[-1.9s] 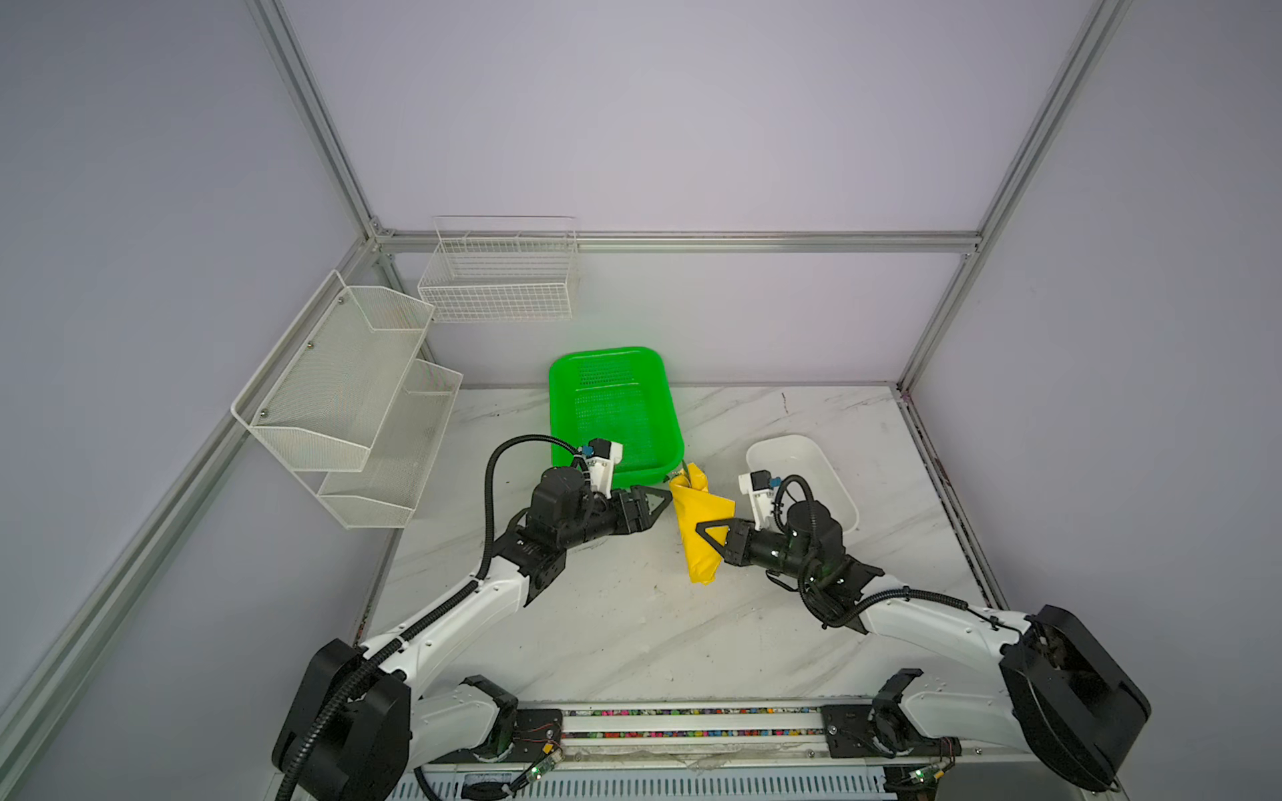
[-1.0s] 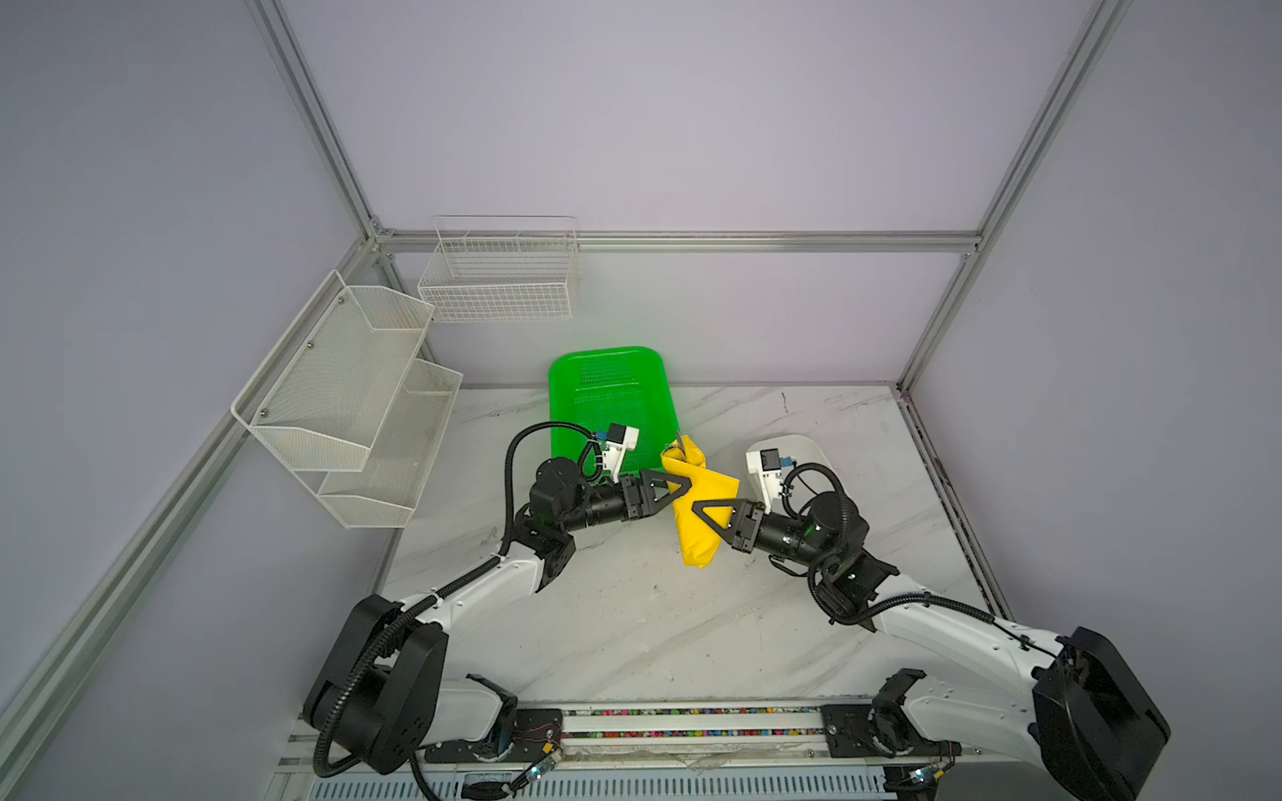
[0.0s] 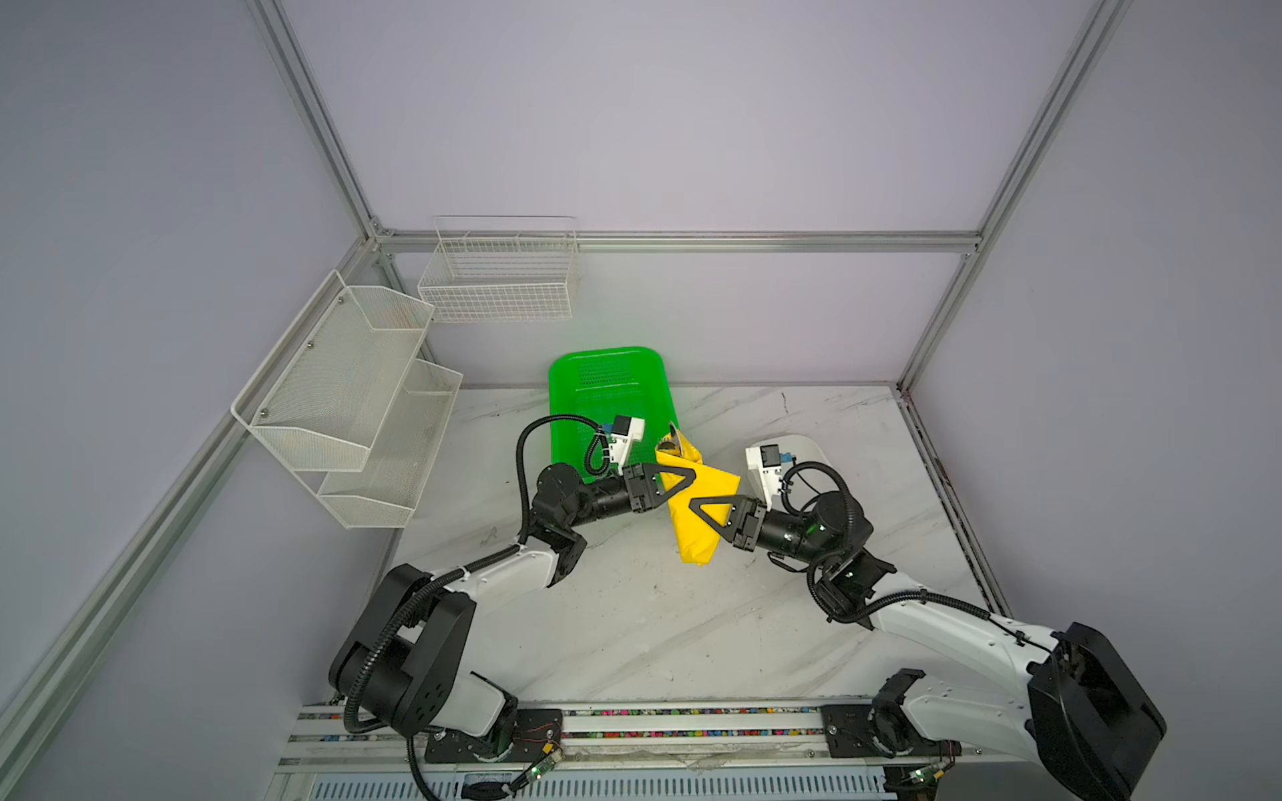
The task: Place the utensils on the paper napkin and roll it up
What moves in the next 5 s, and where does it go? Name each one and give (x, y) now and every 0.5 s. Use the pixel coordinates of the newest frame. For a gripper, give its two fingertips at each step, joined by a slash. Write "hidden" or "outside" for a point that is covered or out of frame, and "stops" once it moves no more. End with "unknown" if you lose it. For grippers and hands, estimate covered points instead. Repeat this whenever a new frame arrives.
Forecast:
robot's right gripper: (692, 504)/(692, 503) (698, 498)/(699, 498) (722, 485)/(732, 489) (674, 486)/(690, 483) (677, 493)/(699, 492) (671, 503)/(693, 501) (661, 509)/(680, 505) (654, 512)/(668, 508) stops

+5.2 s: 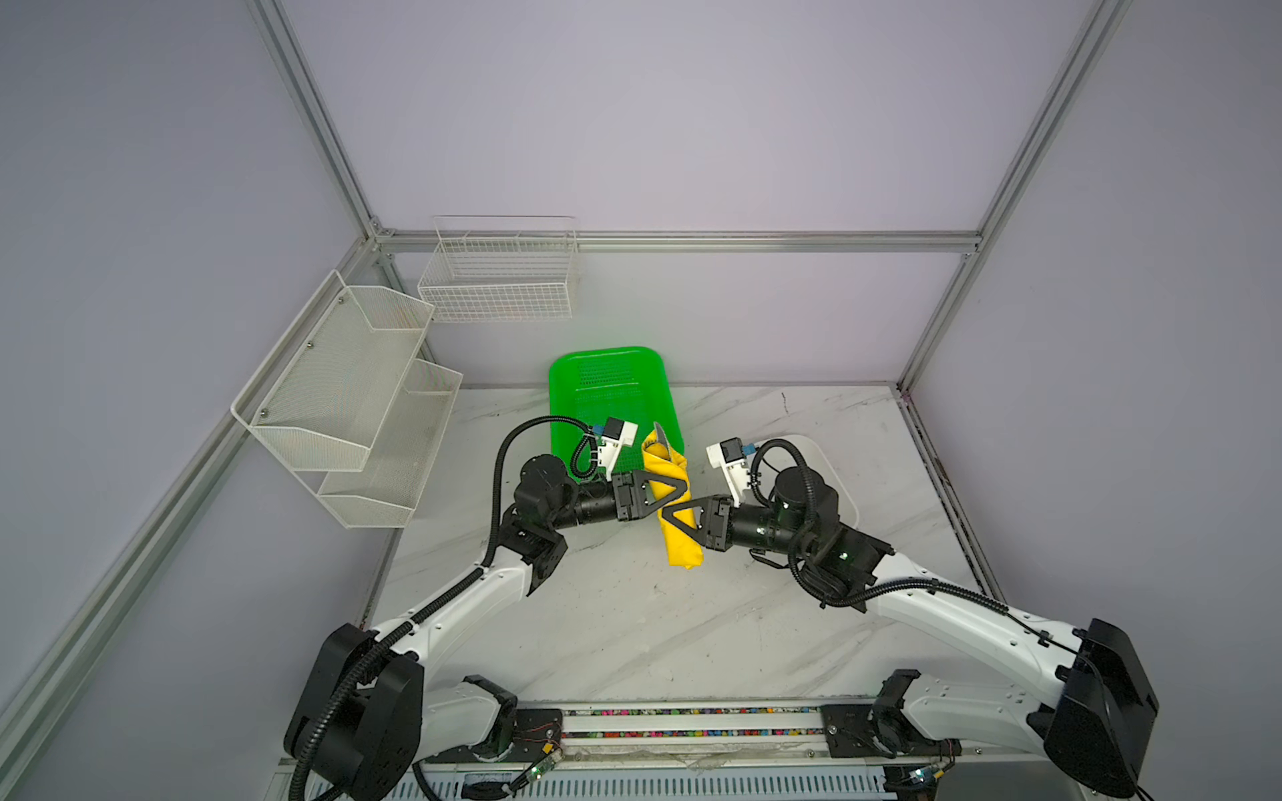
robot's right gripper: (663, 512)/(667, 511) (668, 514)/(672, 512) (694, 493)/(703, 493) (685, 482)/(696, 483) (689, 477)/(700, 479) (709, 470)/(722, 471) (682, 525)/(696, 521) (666, 533)/(671, 530) (671, 529)/(673, 528) (674, 519)/(676, 518) (674, 516)/(676, 515)

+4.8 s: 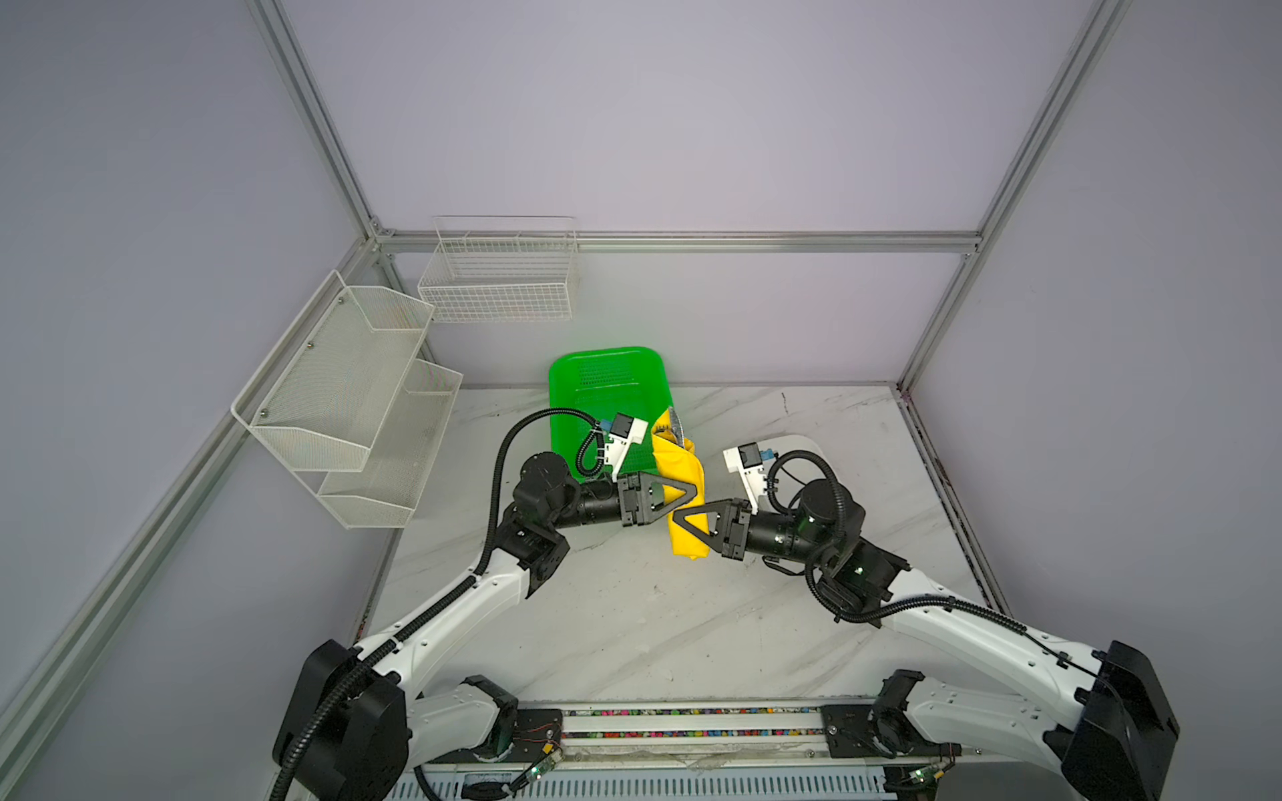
robot's right gripper: (674, 517)/(676, 515) (674, 515)/(675, 513) (673, 519)/(674, 518) (671, 519)/(672, 518) (672, 519)/(673, 517) (674, 515)/(675, 513) (677, 512)/(680, 509) (676, 514)/(679, 512) (676, 513)/(677, 512) (676, 510)/(677, 508) (706, 494)/(711, 492)

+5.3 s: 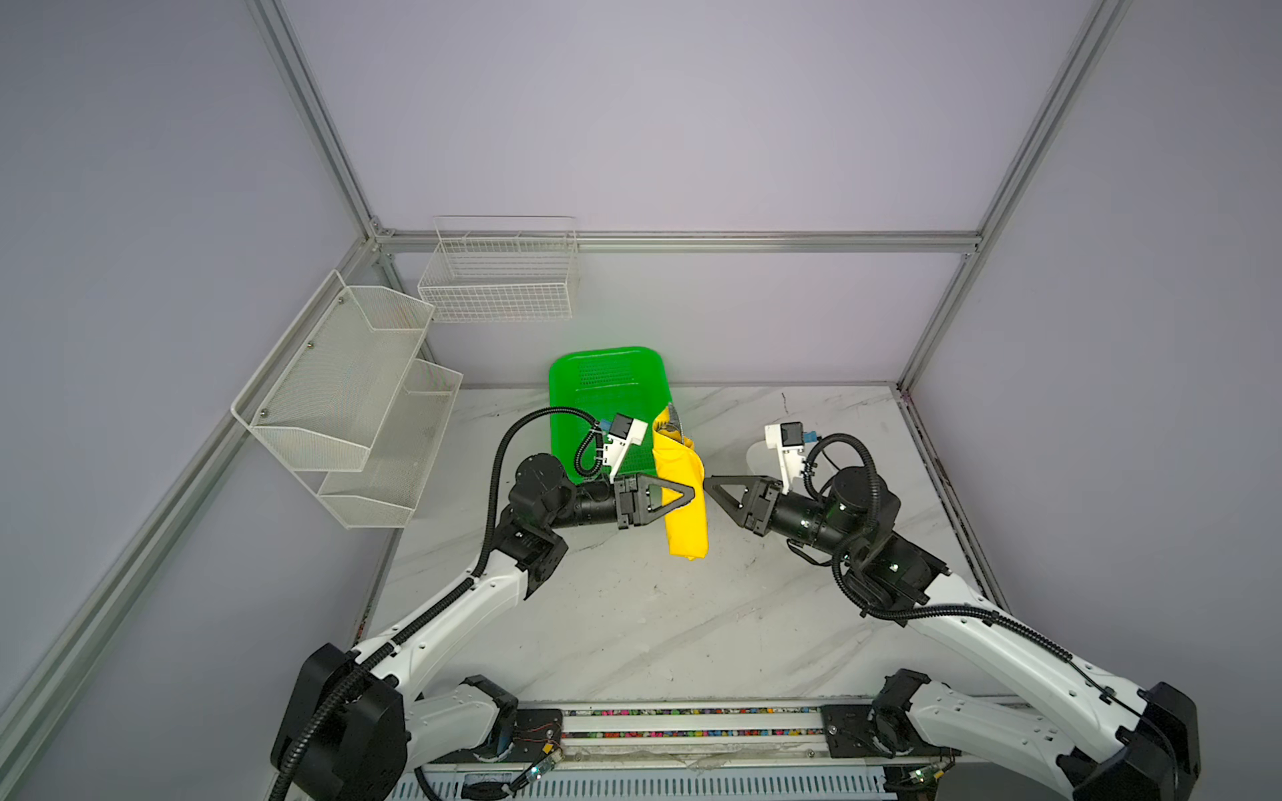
robot's right gripper: (704, 484)/(710, 482) (702, 476)/(708, 475) (700, 469)/(706, 469) (701, 455)/(709, 456) (705, 468)/(713, 464) (694, 458)/(704, 457) (705, 448)/(716, 447) (692, 467)/(702, 465) (702, 453)/(713, 454) (703, 480)/(710, 478) (702, 478)/(709, 478)

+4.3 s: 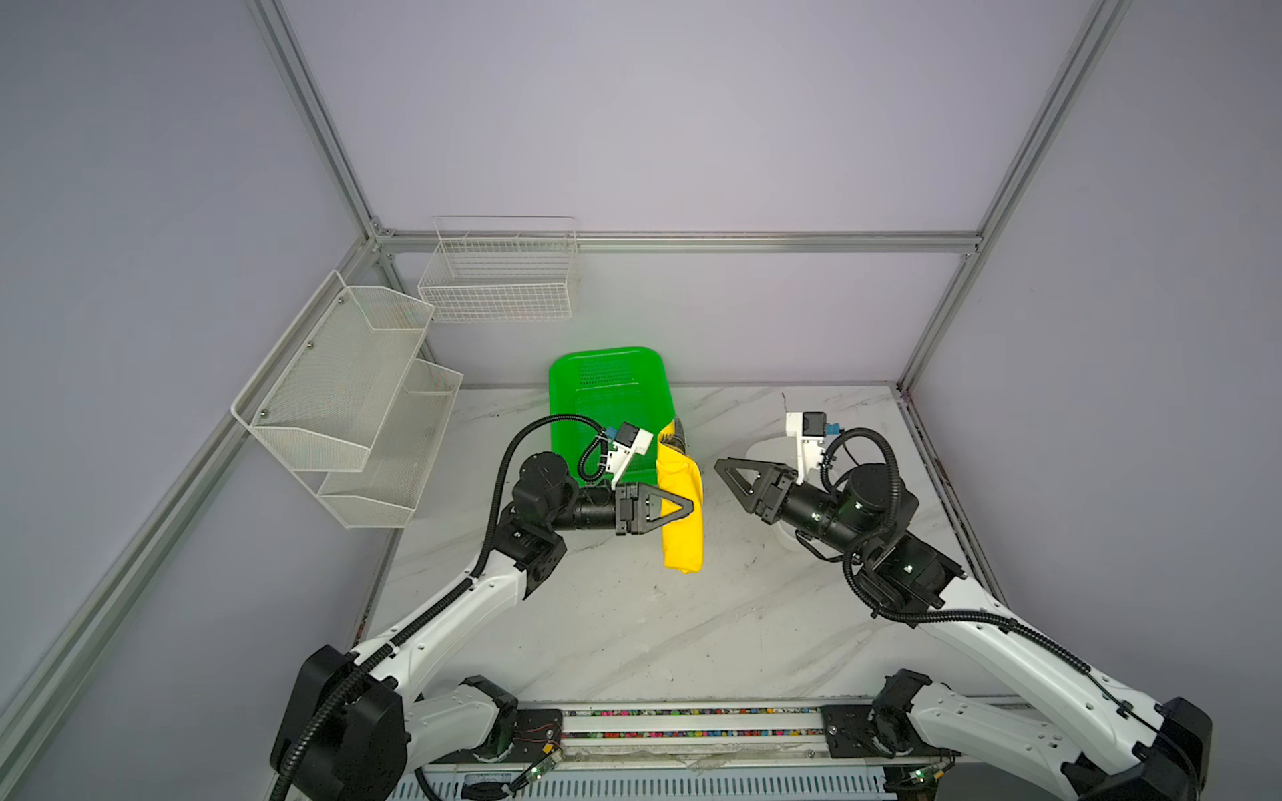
robot's right gripper: (716, 465)/(724, 464) (693, 484)/(699, 483) (724, 475)/(730, 475) (698, 493)/(702, 494) (700, 484)/(706, 485) (694, 492)/(699, 492) (682, 486)/(689, 486) (695, 486)/(706, 488) (672, 488)/(681, 490) stops

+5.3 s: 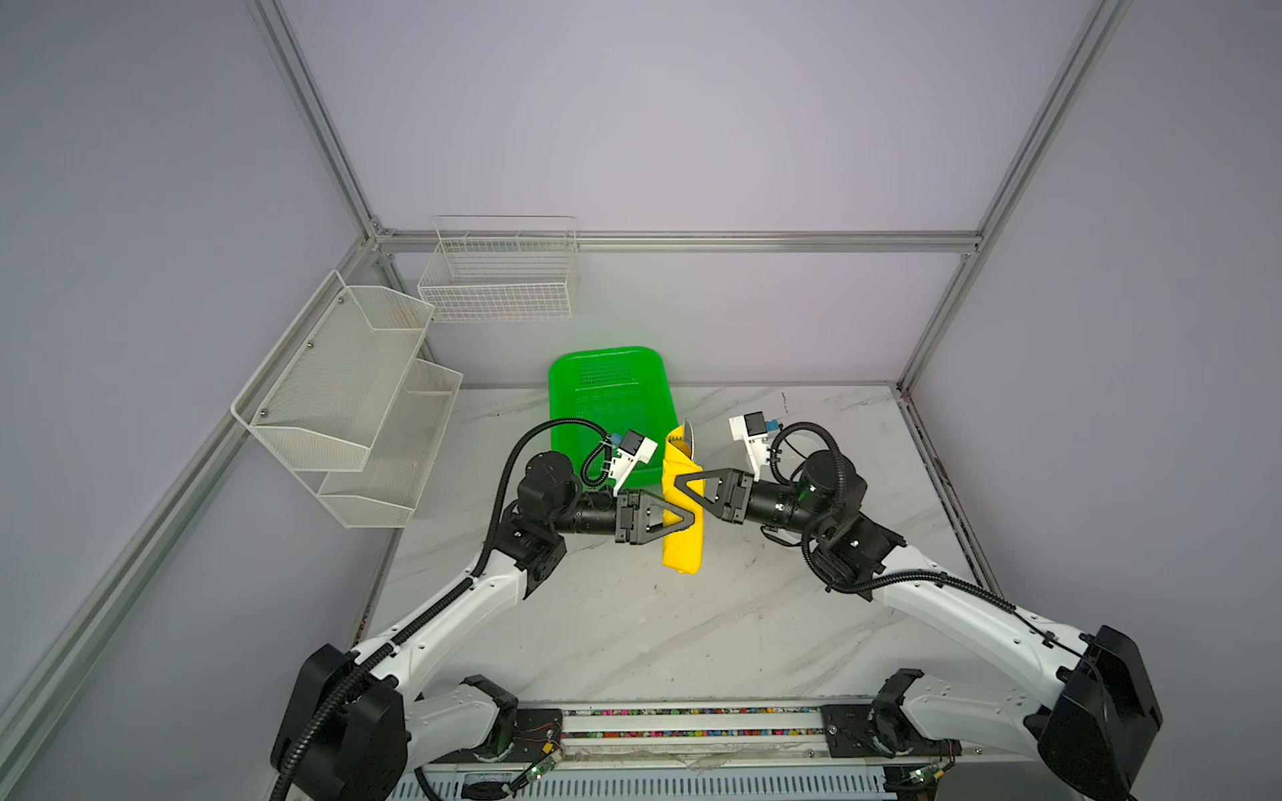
yellow napkin roll with utensils: (683, 499) (674, 491) (666, 484) (657, 477) (641, 437) (637, 424) (641, 434) (645, 446) (649, 458) (653, 470) (655, 472)
green plastic basket: (615, 419) (615, 419) (615, 419) (615, 419) (615, 419) (615, 419) (615, 425) (615, 437) (615, 448) stops
robot's left gripper: (689, 516)/(692, 519) (693, 517)/(694, 517) (693, 515)/(693, 516) (668, 494)/(669, 493) (646, 445)/(647, 444) (649, 428)/(650, 427) (646, 455)/(647, 453) (650, 478)/(651, 477) (656, 471)/(657, 470) (661, 484)/(662, 482) (659, 486)/(665, 481)
robot's right gripper: (676, 482)/(677, 482) (677, 480)/(678, 480) (683, 474)/(684, 474) (723, 453)/(734, 460) (714, 464)/(729, 472) (706, 471)/(722, 480) (705, 472)/(721, 481) (708, 477)/(725, 485) (699, 486)/(717, 494) (688, 487)/(706, 495) (688, 486)/(706, 494)

